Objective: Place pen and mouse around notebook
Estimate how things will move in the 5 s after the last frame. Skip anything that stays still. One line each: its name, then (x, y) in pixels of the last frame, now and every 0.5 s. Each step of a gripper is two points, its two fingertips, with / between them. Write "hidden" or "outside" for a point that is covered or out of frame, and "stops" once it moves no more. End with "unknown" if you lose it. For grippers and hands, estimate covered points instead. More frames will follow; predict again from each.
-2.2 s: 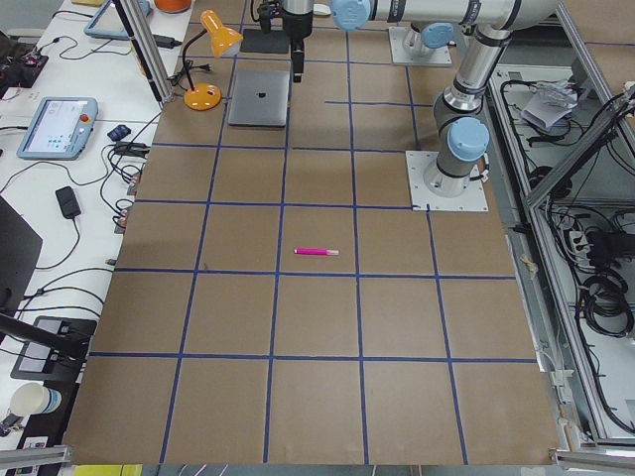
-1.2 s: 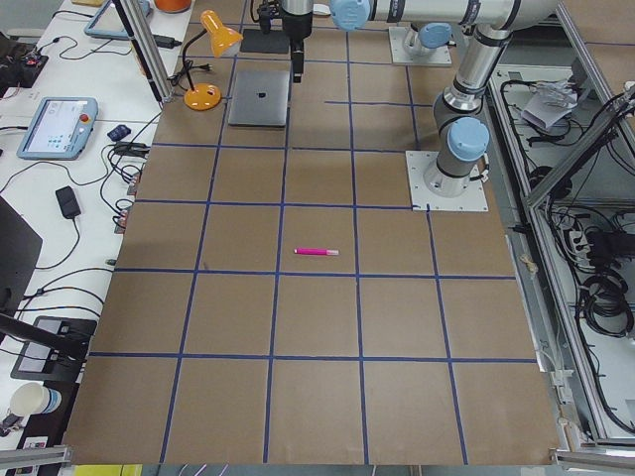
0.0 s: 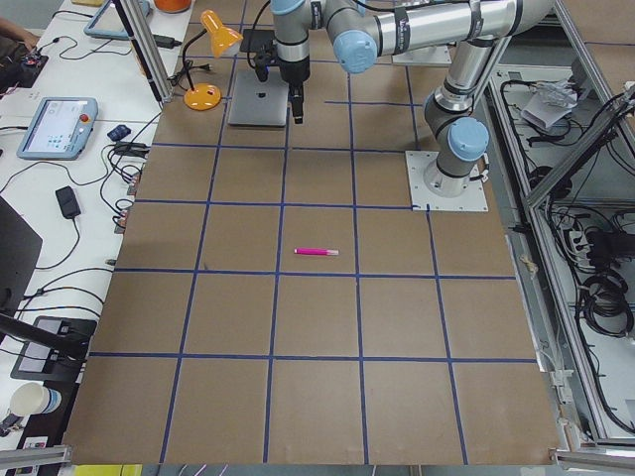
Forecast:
pink pen: (316, 252) (316, 252) (316, 252) (316, 252) (316, 252) (316, 252) (316, 252) (317, 250) (319, 238) (319, 208) (319, 172)
white computer mouse: hidden hidden (319, 10) (319, 10) (315, 9) (299, 4) (278, 17) (266, 28) (264, 33) stops
robot's left gripper: (299, 122)/(298, 101) (304, 138)/(302, 116) (312, 184)/(309, 160) (319, 236)/(318, 211) (318, 257)/(318, 232) (318, 261)/(318, 237) (320, 258)/(320, 242) (321, 254)/(321, 249) (324, 245)/(324, 240) (324, 208)/(322, 204) (324, 161)/(322, 158)
robot's right gripper: outside (313, 11)/(315, 0) (318, 17)/(320, 6) (319, 17)/(321, 7) (319, 16)/(320, 9) (302, 11)/(302, 4) (277, 27)/(276, 19) (267, 38)/(267, 30) stops

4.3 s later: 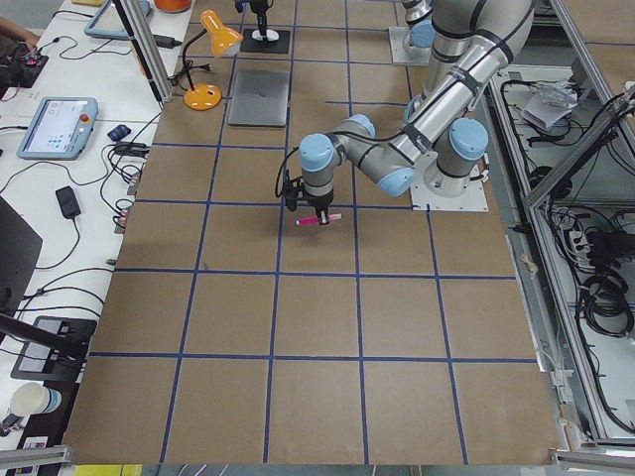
pink pen: (319, 219) (319, 183) (319, 146) (318, 117) (312, 106) (308, 96) (314, 99) (319, 101) stops
robot's left gripper: (323, 222)/(322, 217) (325, 175)/(322, 171) (327, 139)/(323, 136) (322, 115)/(317, 114) (314, 101)/(310, 100) (310, 97)/(306, 96) (315, 100)/(311, 100) (321, 101)/(317, 101) (326, 101)/(316, 101) (326, 95)/(305, 92) (316, 98)/(297, 88)
robot's right gripper: (267, 44)/(267, 36) (266, 44)/(266, 34) (269, 28)/(269, 16) outside outside outside outside outside outside outside outside

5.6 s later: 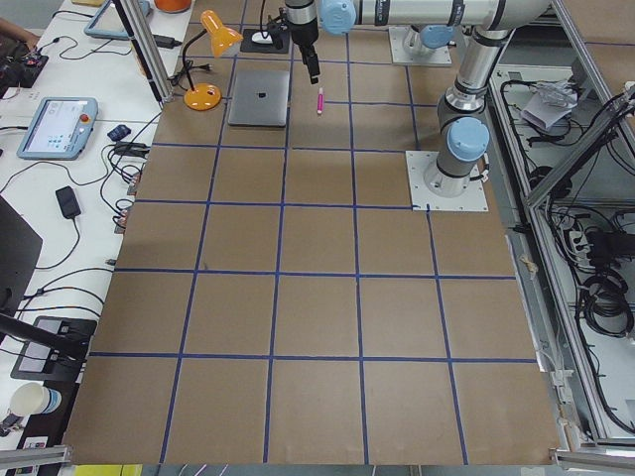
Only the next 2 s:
robot's left gripper: (315, 84)/(308, 66) (304, 83)/(307, 64) (301, 73)/(302, 55) (307, 80)/(304, 60) (307, 82)/(305, 63)

